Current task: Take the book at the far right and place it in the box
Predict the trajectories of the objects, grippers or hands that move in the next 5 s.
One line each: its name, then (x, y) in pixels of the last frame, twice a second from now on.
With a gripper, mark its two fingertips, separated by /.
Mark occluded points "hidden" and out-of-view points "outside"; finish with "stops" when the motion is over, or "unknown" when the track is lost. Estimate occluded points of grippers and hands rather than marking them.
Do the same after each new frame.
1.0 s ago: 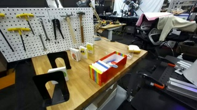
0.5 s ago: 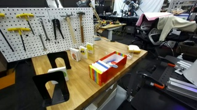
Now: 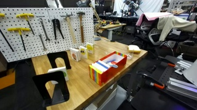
robot gripper: outside outside outside outside outside outside (89, 20)/(99, 17) (88, 23)/(98, 20) (86, 31)/(95, 28) (85, 39)/(93, 35) (86, 42)/(93, 38)

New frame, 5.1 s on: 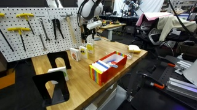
small white book with yellow picture: (90, 48) (90, 48) (89, 47) (89, 40) (95, 29) (103, 38) (112, 47) (118, 54) (115, 54) (111, 52) (110, 52)
robot gripper: (86, 43)/(94, 39) (87, 46)/(93, 43) (88, 44)/(91, 43) (88, 36)/(90, 35) (94, 24)/(95, 23) (101, 33)/(103, 32) (109, 42)/(111, 40) (114, 49)/(116, 47) (110, 48)/(112, 47) (107, 47)/(109, 45) (106, 47)/(108, 46)

